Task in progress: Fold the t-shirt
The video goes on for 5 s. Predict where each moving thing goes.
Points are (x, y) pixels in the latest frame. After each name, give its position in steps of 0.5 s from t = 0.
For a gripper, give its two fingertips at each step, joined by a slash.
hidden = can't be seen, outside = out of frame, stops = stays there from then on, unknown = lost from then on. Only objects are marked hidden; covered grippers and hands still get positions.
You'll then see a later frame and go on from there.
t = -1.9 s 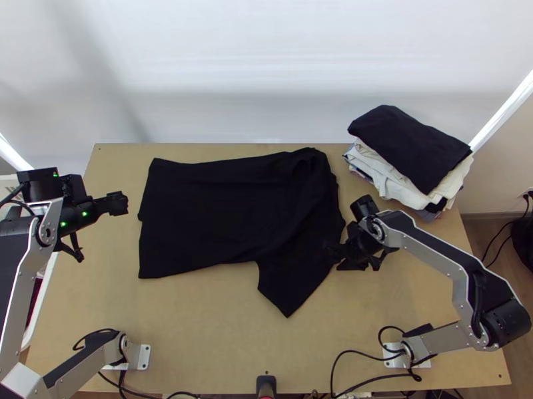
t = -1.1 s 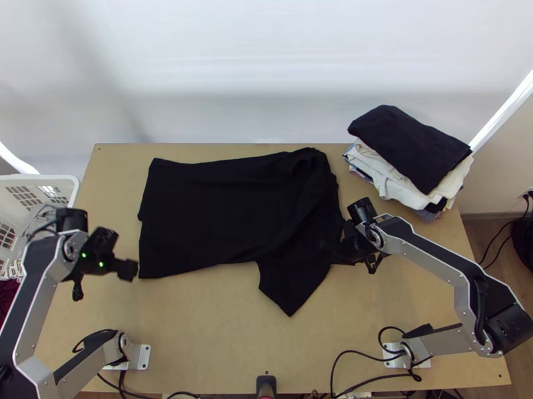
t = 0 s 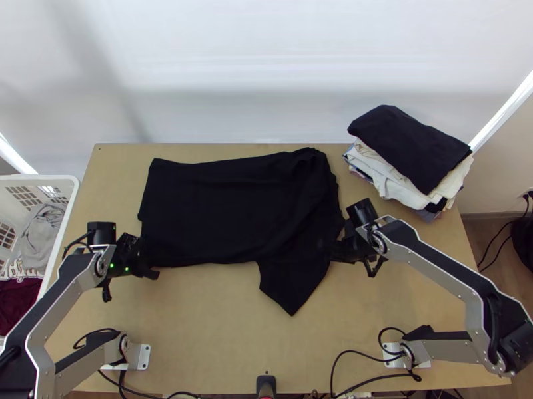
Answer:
black t-shirt: (249, 218) (250, 213) (252, 212) (255, 210) (256, 210) (256, 210) (256, 210) (256, 210) (256, 210) (253, 201) (241, 170)
robot's left gripper: (149, 259)/(149, 259) (136, 226)/(136, 226) (153, 205)/(153, 205) (164, 176)/(164, 176) (150, 179)/(150, 179) (149, 204)/(149, 204) (147, 207)/(147, 207) (151, 210)/(151, 210) (154, 210)/(154, 210) (123, 177)/(127, 176) (61, 140)/(96, 127)
robot's right gripper: (327, 255)/(327, 255) (334, 249)/(334, 249) (336, 253)/(336, 253) (334, 257)/(334, 257) (334, 260)/(334, 260) (334, 260)/(334, 260) (334, 261)/(334, 261) (334, 261)/(334, 261) (334, 261)/(334, 261) (337, 254)/(337, 254) (362, 163)/(362, 163)

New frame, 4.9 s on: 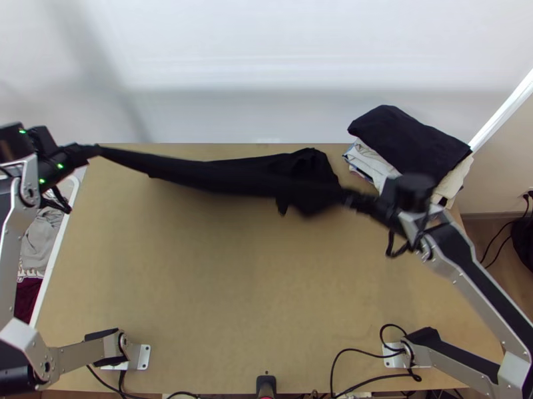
black t-shirt: (246, 177) (221, 141) (246, 106) (259, 162) (265, 287) (271, 292) (269, 288) (259, 270) (250, 247) (248, 240) (249, 242)
robot's left gripper: (69, 149)/(103, 138) (32, 89)/(72, 73) outside/(34, 38) outside (22, 193)/(22, 193) (105, 230)/(135, 220) (142, 212)/(142, 212) (135, 189)/(135, 189) (125, 177)/(144, 163) (138, 175)/(138, 175) (132, 175)/(136, 172)
robot's right gripper: (355, 187)/(355, 187) (396, 61)/(396, 61) (450, 2)/(450, 2) outside (496, 190)/(496, 190) (380, 218)/(380, 218) (352, 202)/(352, 202) (341, 176)/(341, 176) (329, 157)/(329, 157) (328, 152)/(328, 152) (332, 152)/(332, 152)

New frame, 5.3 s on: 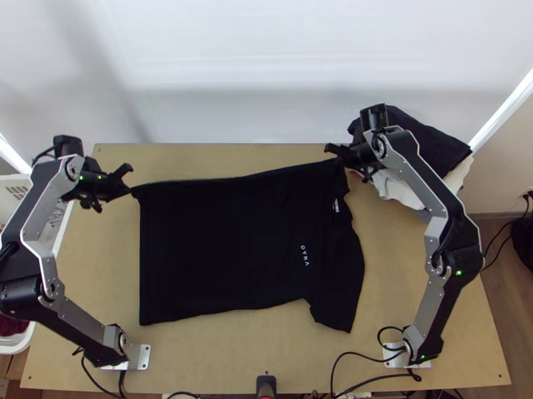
black t-shirt: (250, 244) (251, 250) (251, 254) stops
robot's left gripper: (122, 198)/(144, 180) (122, 214)/(144, 196) (136, 220)/(136, 220) (135, 226)/(135, 226) (130, 225)/(130, 225) (129, 227)/(129, 227) (134, 236)/(134, 236) (138, 269)/(138, 269) (134, 317)/(134, 317) (137, 319)/(137, 319) (141, 318)/(141, 318)
robot's right gripper: (336, 160)/(336, 160) (342, 178)/(342, 178) (345, 195)/(345, 195) (350, 198)/(350, 198) (361, 213)/(361, 213) (365, 269)/(365, 269) (363, 268)/(363, 268) (361, 272)/(361, 272) stops

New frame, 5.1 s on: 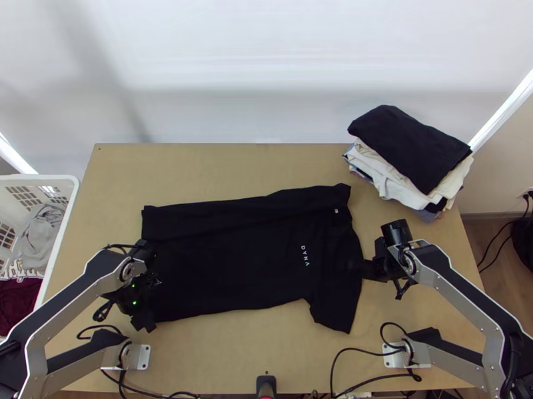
black t-shirt: (252, 256) (252, 256) (254, 255) (256, 248) (256, 236) (251, 225) (248, 218) (247, 217) (247, 217) (241, 217) (227, 218)
robot's left gripper: (141, 319)/(141, 319) (145, 316)/(145, 316) (131, 299)/(151, 317) (134, 271)/(157, 286) (130, 249)/(154, 260) (126, 221)/(152, 227) (137, 214)/(137, 214) (131, 209)/(131, 209) (142, 228)/(142, 228) (158, 229)/(158, 229) (157, 224)/(157, 224)
robot's right gripper: (359, 273)/(359, 273) (364, 269)/(364, 269) (367, 269)/(367, 269) (361, 252)/(361, 252) (358, 218)/(358, 218) (350, 192)/(350, 192) (347, 175)/(347, 175) (359, 158)/(359, 158) (346, 166)/(346, 166) (349, 152)/(349, 152) (351, 148)/(351, 148)

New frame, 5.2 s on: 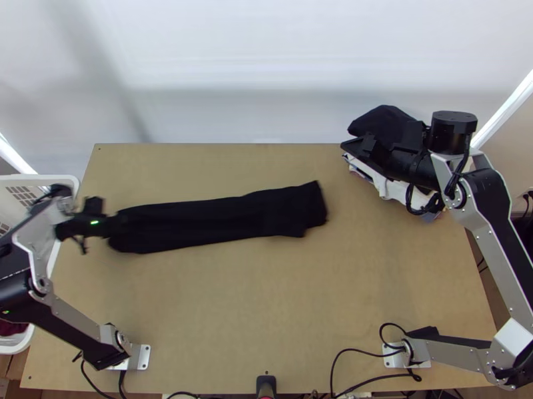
black t-shirt: (221, 218) (197, 220) (217, 216) (237, 212) (245, 212) stops
robot's left gripper: (130, 229)/(130, 229) (121, 218)/(121, 218) (192, 196)/(192, 196) (239, 199)/(239, 199) (263, 198)/(263, 198) (276, 166)/(276, 166) (211, 131)/(211, 131) (166, 132)/(166, 132) (148, 134)/(148, 134) (136, 138)/(136, 138) (122, 141)/(122, 141)
robot's right gripper: (351, 148)/(351, 148) (350, 152)/(350, 152) (356, 154)/(356, 154) (357, 163)/(357, 163) (359, 166)/(359, 166) (340, 192)/(340, 192) (302, 197)/(302, 197) (285, 195)/(285, 195) (287, 197)/(287, 197) (284, 201)/(284, 201) (260, 212)/(260, 212)

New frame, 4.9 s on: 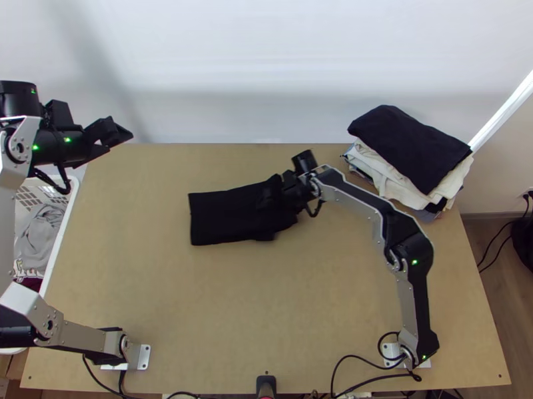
black t-shirt: (243, 213) (256, 193) (347, 95) (370, 92) (392, 89) (404, 99) (414, 116) (419, 126) (418, 133) (417, 134) (409, 137)
robot's left gripper: (124, 141)/(124, 141) (119, 143)/(119, 143) (118, 149)/(118, 149) stops
robot's right gripper: (262, 210)/(262, 210) (271, 180)/(271, 180) (350, 83)/(350, 83) (410, 44)/(410, 44) (409, 58)/(409, 58) (419, 81)/(419, 81) (434, 114)/(434, 114) (462, 134)/(462, 134) (525, 101)/(525, 101) (464, 110)/(464, 110) (464, 132)/(464, 132)

